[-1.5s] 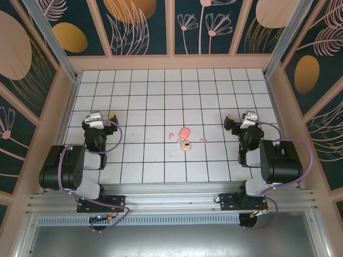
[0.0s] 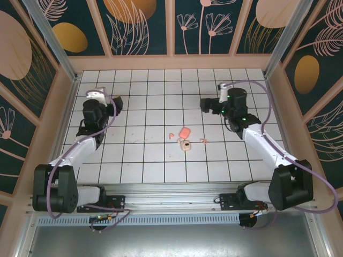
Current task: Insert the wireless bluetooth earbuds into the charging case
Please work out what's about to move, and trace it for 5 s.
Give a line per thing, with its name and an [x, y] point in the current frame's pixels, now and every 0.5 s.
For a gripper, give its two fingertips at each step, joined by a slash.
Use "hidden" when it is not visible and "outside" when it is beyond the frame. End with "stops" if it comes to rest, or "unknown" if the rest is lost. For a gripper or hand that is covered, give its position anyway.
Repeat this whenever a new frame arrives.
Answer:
beige charging case: [185, 145] [185, 145] [185, 145] hidden hidden hidden [159, 120] [159, 120] [159, 119] [173, 123] [176, 133]
robot's left gripper: [105, 99]/[118, 97] [120, 123]/[130, 121] [119, 123]/[130, 120] [120, 122]/[130, 120] [123, 120]/[130, 119] [143, 117]/[149, 121] [158, 120]/[164, 127] [159, 115]/[163, 120] [162, 117]/[165, 120] [172, 124]/[173, 127] [175, 134]/[175, 137]
robot's right gripper: [204, 100]/[222, 98] [186, 141]/[198, 140] [181, 144]/[193, 143] [181, 147]/[190, 146] [181, 142]/[189, 141] [173, 115]/[177, 117] [162, 114]/[164, 117] [159, 115]/[161, 118] [161, 114]/[164, 119] [182, 119]/[190, 110] [183, 137]/[184, 124]

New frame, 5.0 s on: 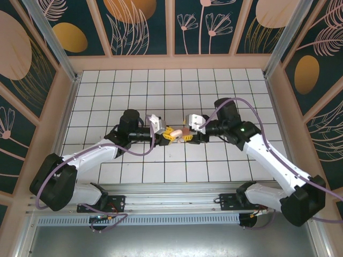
robot's right gripper: [183, 137]/[184, 124] [181, 141]/[180, 130] [179, 141]/[178, 134] [181, 141]/[181, 138] [182, 139]/[181, 135] [180, 136]/[179, 133] [180, 136]/[179, 132] [177, 134]/[177, 131] [178, 133]/[178, 129] [178, 133]/[178, 129] [177, 133]/[177, 125]

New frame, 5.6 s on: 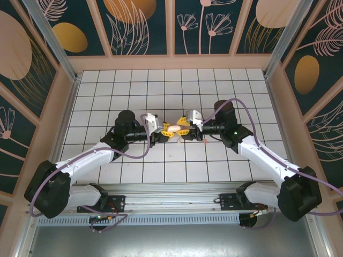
robot's right gripper: [177, 131]/[178, 124] [178, 130]/[179, 123] [178, 129]/[179, 122] [181, 120]/[183, 113] [181, 126]/[183, 117] [177, 133]/[178, 122] [174, 135]/[175, 123] [174, 131]/[176, 120] [174, 124]/[178, 113] stops

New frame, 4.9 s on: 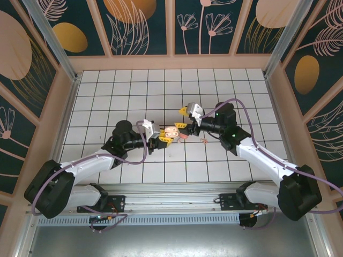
beige charging case: [171, 132] [170, 130] stops
robot's left gripper: [172, 136]/[172, 139] [171, 134]/[172, 136] [170, 132]/[171, 135] stops
robot's right gripper: [175, 124]/[179, 113] [176, 123]/[180, 113] [184, 117]/[191, 112] [195, 130]/[203, 131] [198, 134]/[206, 134] [197, 137]/[205, 137] [197, 144]/[203, 144] [198, 137]/[205, 136] [198, 144]/[205, 141] [200, 146]/[207, 143] [206, 139]/[213, 137]

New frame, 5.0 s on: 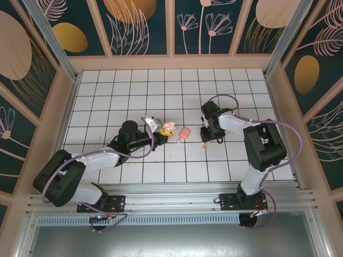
beige charging case: [169, 127] [170, 126] [170, 126] [170, 126] [171, 126] [172, 124] [175, 122] stops
beige earbud: [207, 142] [207, 142] [207, 142] [207, 142] hidden hidden hidden [178, 123] [177, 123] [177, 123] hidden
robot's left gripper: [169, 131]/[171, 134] [170, 130]/[171, 132] [170, 130]/[171, 132] [170, 130]/[171, 132] [170, 130]/[172, 132] [172, 129]/[174, 131] [175, 126]/[176, 128] stops
robot's right gripper: [206, 139]/[213, 137] [203, 135]/[211, 136] [204, 141]/[211, 141] [206, 142]/[211, 142] [206, 137]/[209, 137] [192, 120]/[194, 119] [182, 118]/[185, 117] [180, 119]/[183, 118] stops

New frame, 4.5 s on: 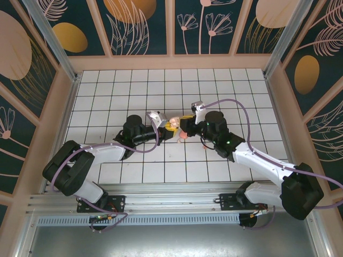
robot's right gripper: [180, 119]/[183, 118] [179, 121]/[182, 119] [177, 123]/[182, 120] [175, 125]/[182, 120] [179, 121]/[185, 116] [183, 121]/[186, 118] stops

